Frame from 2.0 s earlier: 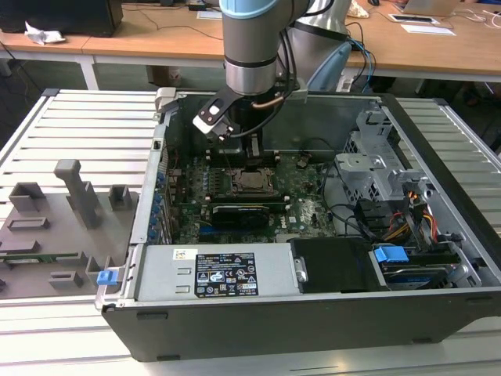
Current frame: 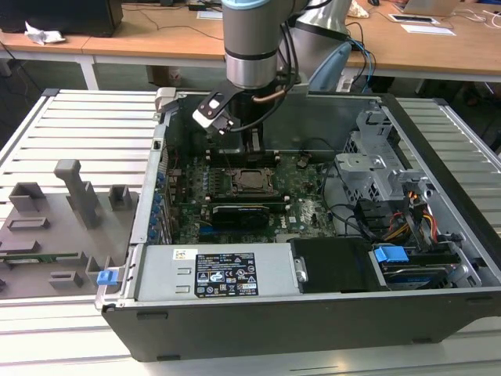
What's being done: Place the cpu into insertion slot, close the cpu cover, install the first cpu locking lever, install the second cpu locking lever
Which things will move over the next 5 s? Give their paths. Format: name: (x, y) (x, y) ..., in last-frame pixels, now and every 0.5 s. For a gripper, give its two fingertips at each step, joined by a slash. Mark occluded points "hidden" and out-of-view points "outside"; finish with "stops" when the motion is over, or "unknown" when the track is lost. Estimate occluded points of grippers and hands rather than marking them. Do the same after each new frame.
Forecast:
gripper: (252, 169)/(252, 169) (252, 168)/(252, 167) (252, 166)/(252, 166) (252, 163)/(252, 162) (252, 157)/(252, 157) stops

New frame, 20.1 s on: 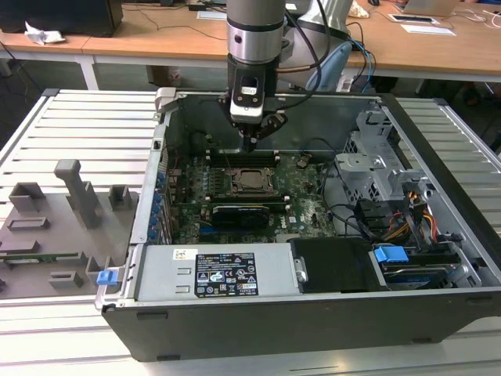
gripper: (250, 152)/(249, 152) (250, 152)/(249, 152) (249, 151)/(249, 151) (249, 151)/(248, 151) (248, 151)/(248, 151) (248, 151)/(247, 151) (247, 151)/(246, 151) (241, 152)/(240, 152) (238, 153)/(237, 153) (236, 153)/(236, 153) (233, 153)/(232, 153)

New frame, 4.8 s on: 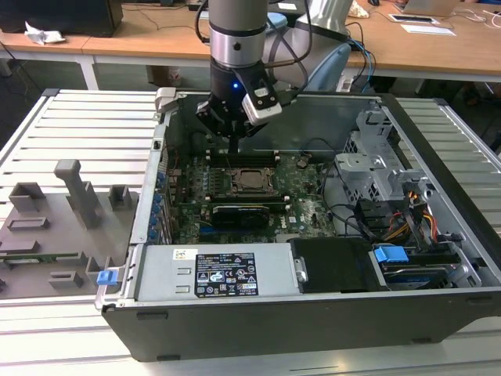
gripper: (235, 153)/(234, 153) (229, 154)/(229, 154) (227, 155)/(226, 155) (226, 156)/(225, 156) (225, 157)/(224, 157) (218, 157)/(218, 157) (217, 155)/(217, 155) (217, 154)/(216, 154) (216, 153)/(216, 153) stops

